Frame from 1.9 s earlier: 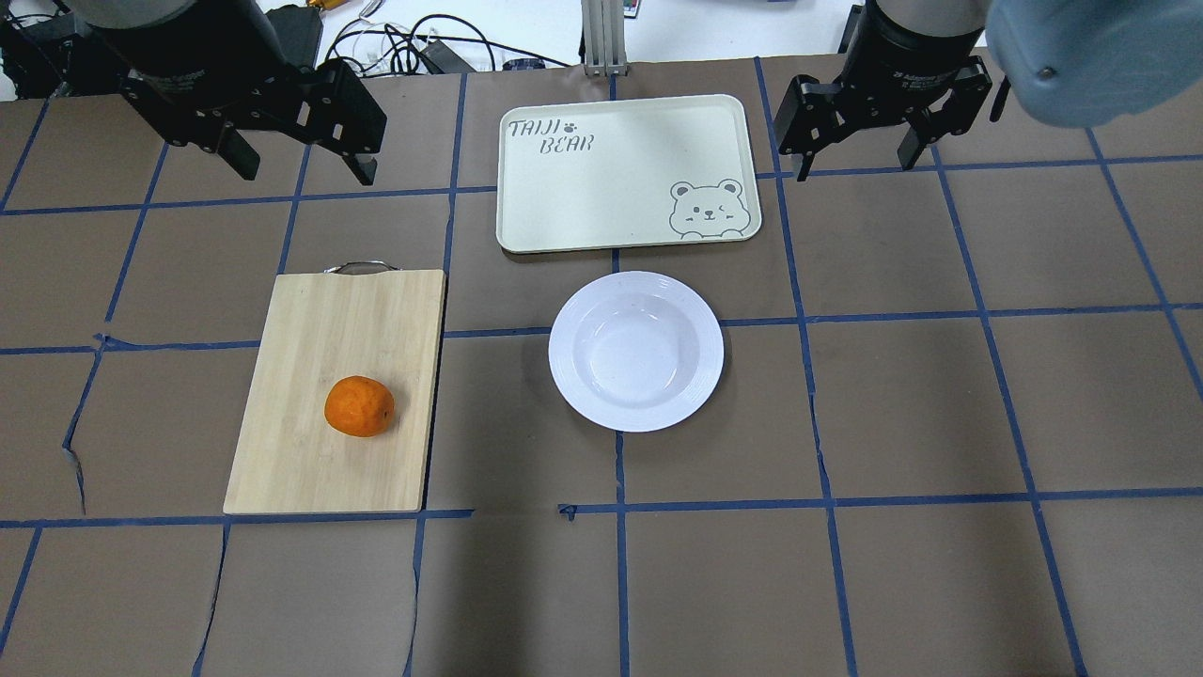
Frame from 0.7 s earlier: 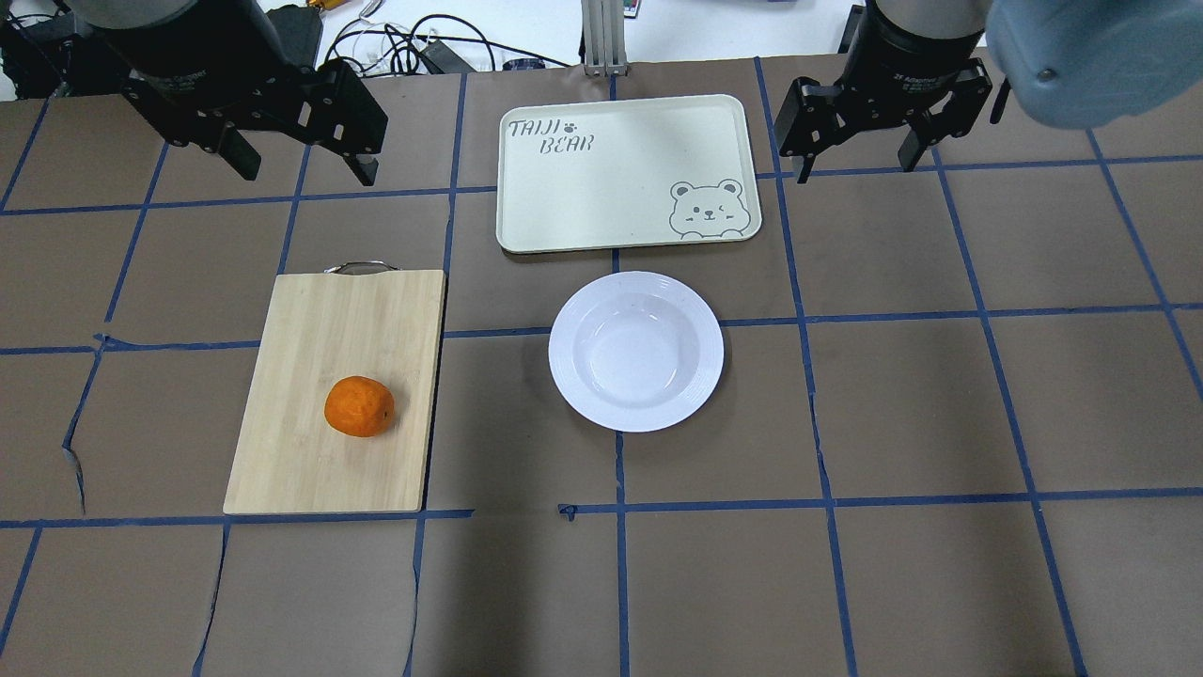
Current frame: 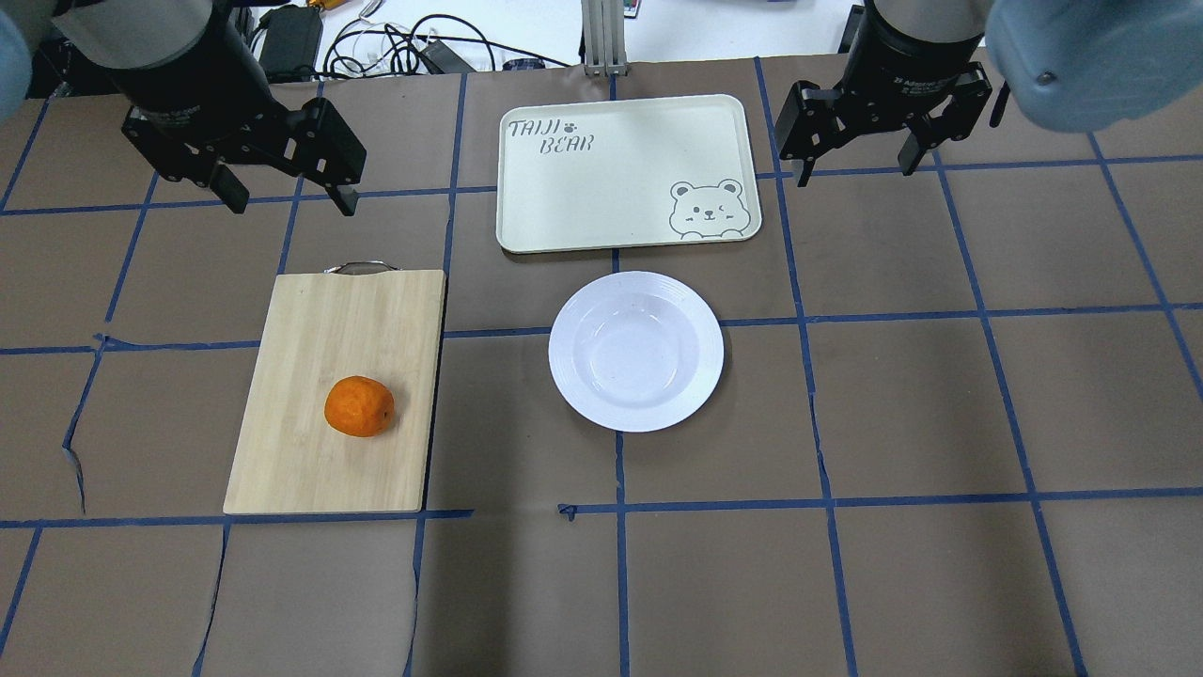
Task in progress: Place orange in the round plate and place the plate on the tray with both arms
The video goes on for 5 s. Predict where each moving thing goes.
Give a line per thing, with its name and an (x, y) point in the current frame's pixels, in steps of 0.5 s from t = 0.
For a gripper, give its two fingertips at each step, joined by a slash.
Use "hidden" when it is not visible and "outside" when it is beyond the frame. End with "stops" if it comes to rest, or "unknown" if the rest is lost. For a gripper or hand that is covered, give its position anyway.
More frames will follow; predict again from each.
orange: (359, 406) (359, 406) (359, 406) (366, 381) (376, 348) (434, 305) (526, 316) (612, 326) (623, 337) stops
robot's left gripper: (249, 208)/(349, 209) (287, 299)/(369, 309) (309, 374)/(379, 392) (324, 395)/(386, 413) (339, 364)/(388, 376) (403, 307)/(456, 300) (524, 303)/(575, 285) (590, 338)/(635, 313) (603, 358)/(651, 330) (584, 300)/(653, 269) (489, 233)/(582, 216)
robot's right gripper: (802, 178)/(898, 169) (802, 179)/(898, 170) (803, 179)/(899, 170) (803, 179)/(900, 170) (803, 179)/(900, 171) (803, 180)/(900, 171) (803, 181)/(899, 172) (803, 181)/(899, 172) (807, 181)/(903, 171) (802, 159)/(895, 156) (744, 209)/(816, 219)

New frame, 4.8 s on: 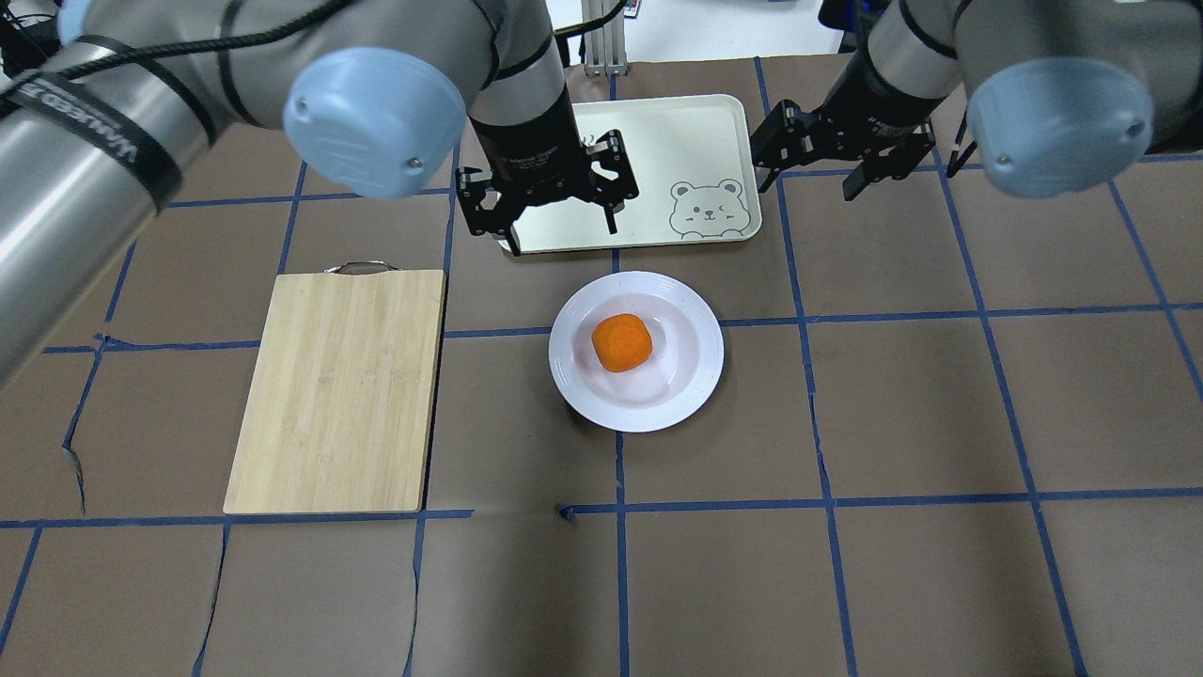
orange: (622, 342) (622, 342) (622, 342) (622, 342) (622, 342) (622, 342) (612, 342) (610, 284) (614, 223) (621, 178) (622, 164)
white round plate: (635, 350) (635, 350) (635, 350) (635, 350) (635, 350) (635, 350) (627, 350) (626, 299) (630, 226) (632, 164) (630, 146)
robot's left gripper: (524, 250)/(609, 228) (424, 211)/(527, 201) (384, 206)/(490, 204) (342, 204)/(442, 219) (311, 177)/(410, 196) (299, 171)/(398, 189) (292, 176)/(392, 192) stops
robot's right gripper: (764, 183)/(845, 191) (710, 269)/(772, 280) (679, 310)/(734, 324) (674, 343)/(727, 359) (667, 349)/(720, 370) (656, 357)/(702, 378) (669, 365)/(681, 371) (673, 329)/(677, 331) (676, 249)/(680, 251) (673, 171)/(676, 173) (673, 165)/(681, 172)

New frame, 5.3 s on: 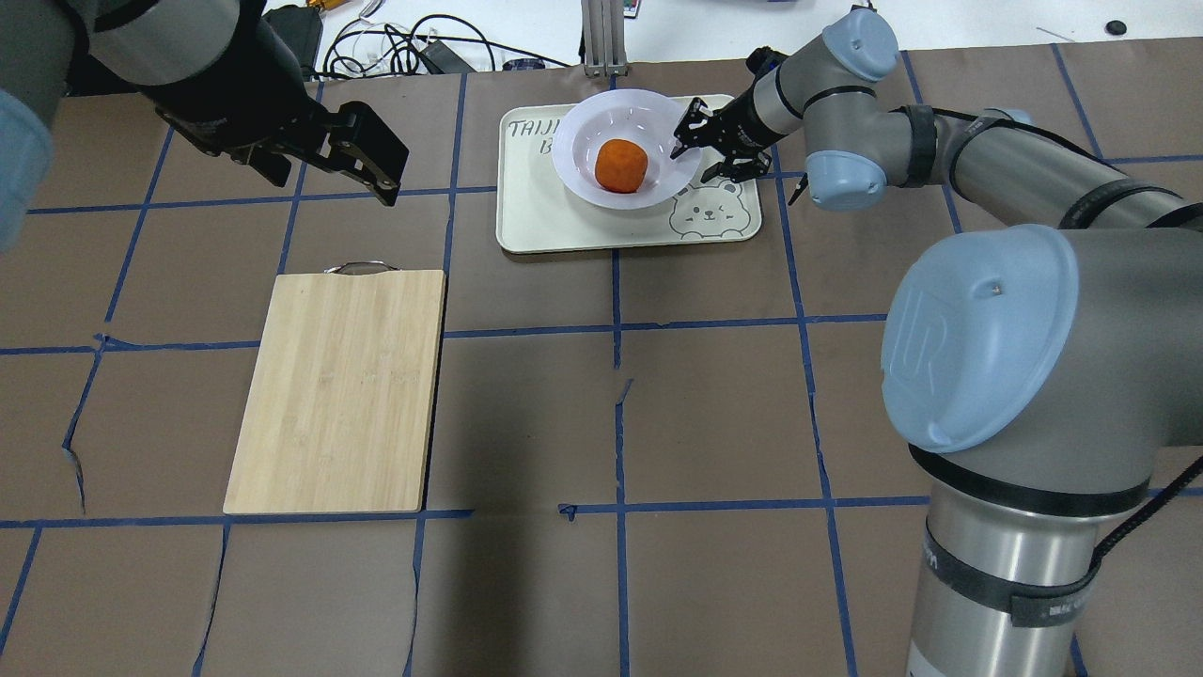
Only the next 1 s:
robot's right gripper: (677, 153)/(701, 173) (723, 121)/(774, 146) (776, 100)/(852, 117)

